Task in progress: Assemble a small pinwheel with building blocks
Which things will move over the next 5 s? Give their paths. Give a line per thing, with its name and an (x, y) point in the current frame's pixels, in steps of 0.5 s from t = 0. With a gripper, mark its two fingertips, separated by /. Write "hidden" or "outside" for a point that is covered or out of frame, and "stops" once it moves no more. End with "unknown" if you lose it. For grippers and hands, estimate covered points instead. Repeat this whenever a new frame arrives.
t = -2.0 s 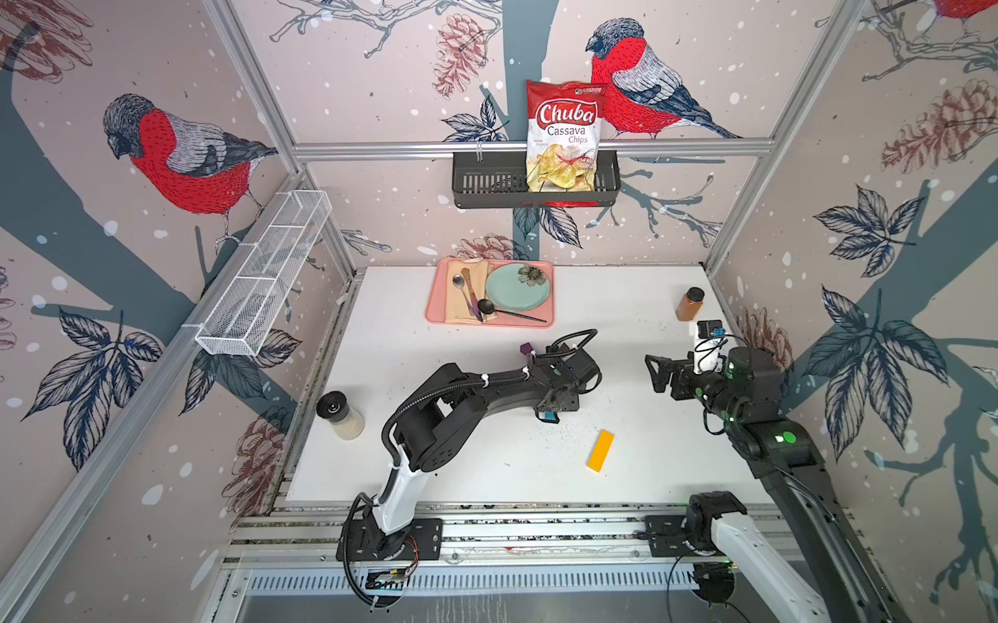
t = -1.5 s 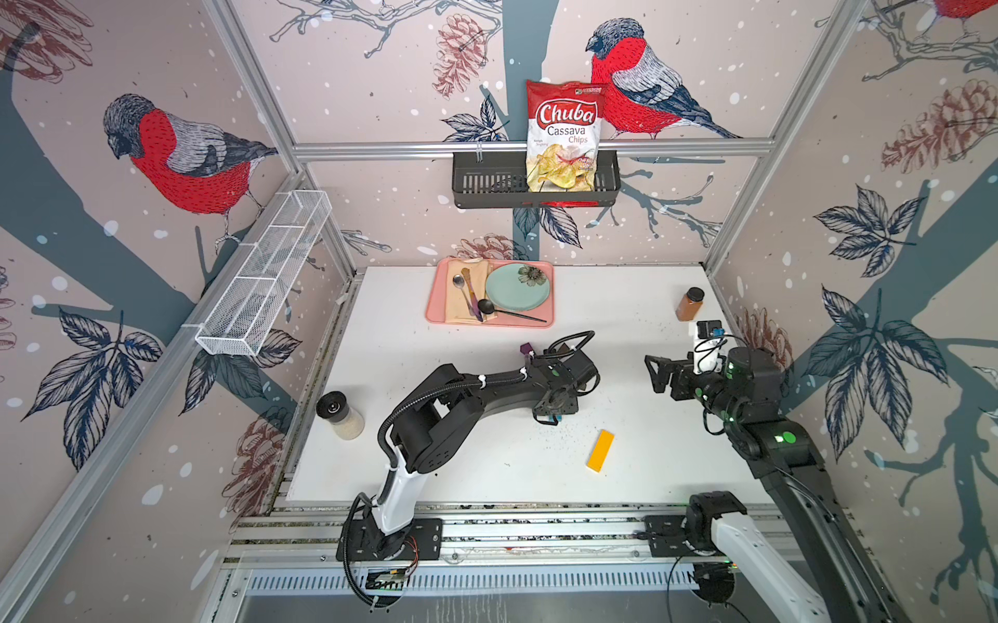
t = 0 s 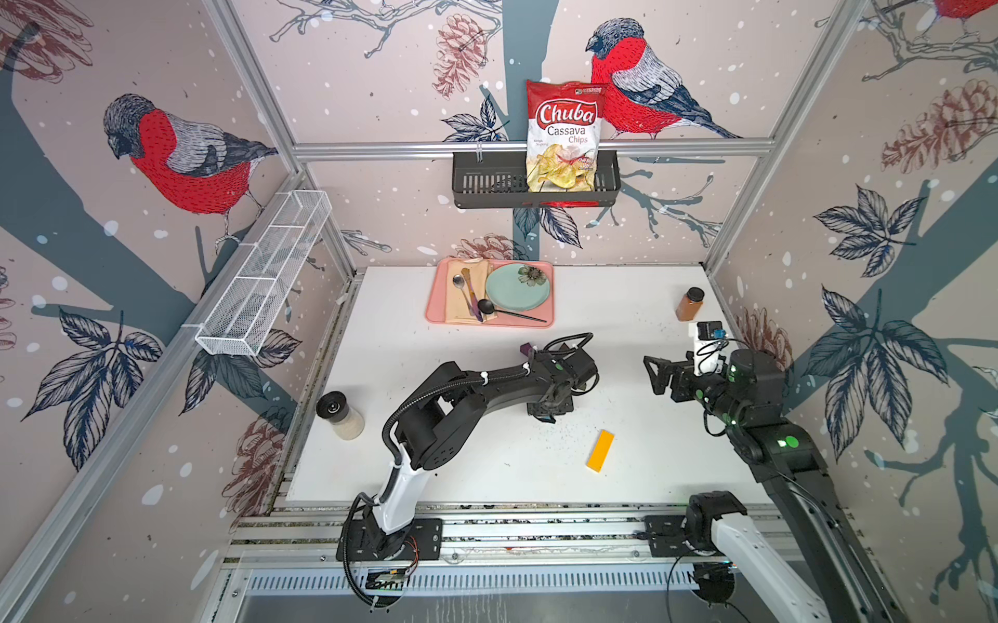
robot's left gripper: (541, 407)/(552, 406) (543, 405)/(554, 404) (537, 405)/(559, 404) (538, 405)/(560, 404) (539, 404)/(561, 403) (539, 404)/(561, 402) (540, 403)/(563, 401) (533, 401)/(557, 399) (515, 367)/(556, 371) (470, 359)/(506, 372) (465, 359)/(497, 375)
robot's right gripper: (645, 358)/(685, 354) (645, 358)/(685, 354) (645, 358)/(685, 354) (645, 359)/(685, 354) (645, 359)/(685, 354) (646, 359)/(685, 354) (646, 359)/(686, 354) (647, 359)/(686, 355) (643, 347)/(677, 349) (592, 420)/(620, 426) (587, 442)/(612, 451)

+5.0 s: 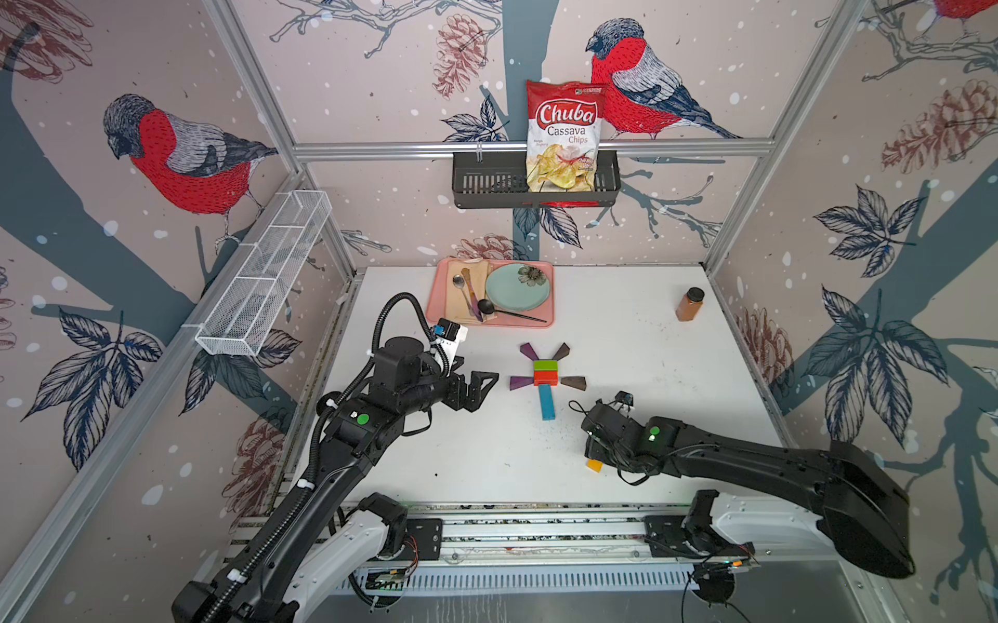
orange rectangular block: (599, 450) (586, 446) (573, 443) (560, 439) (550, 442) stops
robot's left gripper: (465, 359)/(497, 375) (465, 362)/(497, 380) (465, 364)/(497, 381) (425, 363)/(465, 362) (411, 364)/(452, 361) stops
robot's right gripper: (587, 442)/(612, 451) (593, 444)/(613, 451) (582, 447)/(595, 450) (551, 436)/(563, 435) (543, 440)/(554, 439) (547, 441)/(559, 440) (546, 438)/(558, 438) (545, 437)/(557, 436) (544, 435)/(557, 435) (539, 436)/(559, 434) (532, 423)/(556, 421)

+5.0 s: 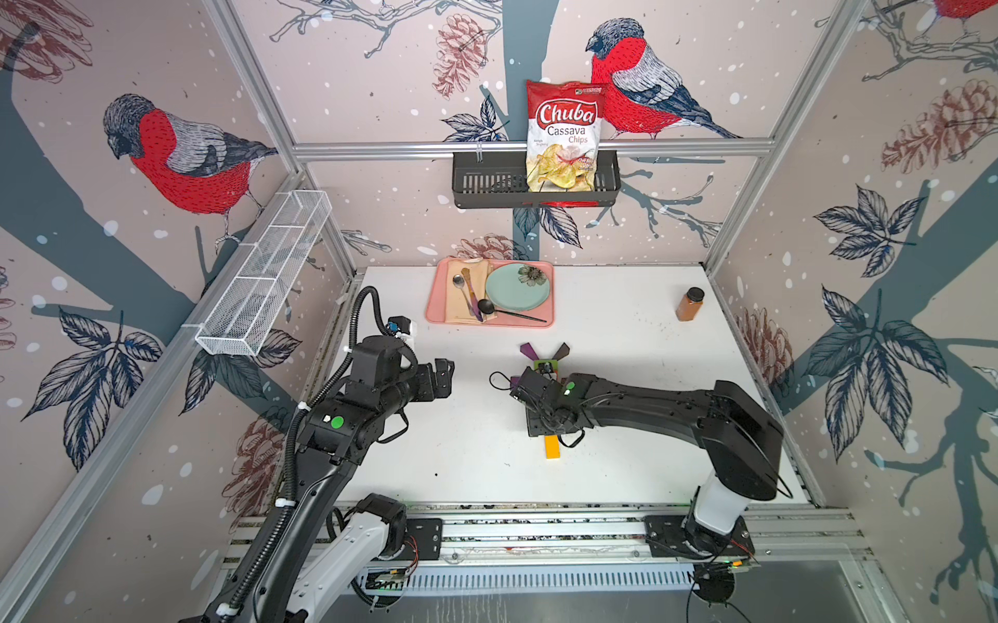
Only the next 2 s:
robot's left gripper: (411, 366)/(452, 364) (422, 354)/(461, 352) (400, 344)/(441, 342) (381, 344)/(421, 336) (381, 360)/(421, 352)
robot's right gripper: (532, 423)/(556, 421) (579, 361)/(619, 368) (656, 343)/(697, 351) (630, 357)/(667, 354) (639, 376)/(677, 376)

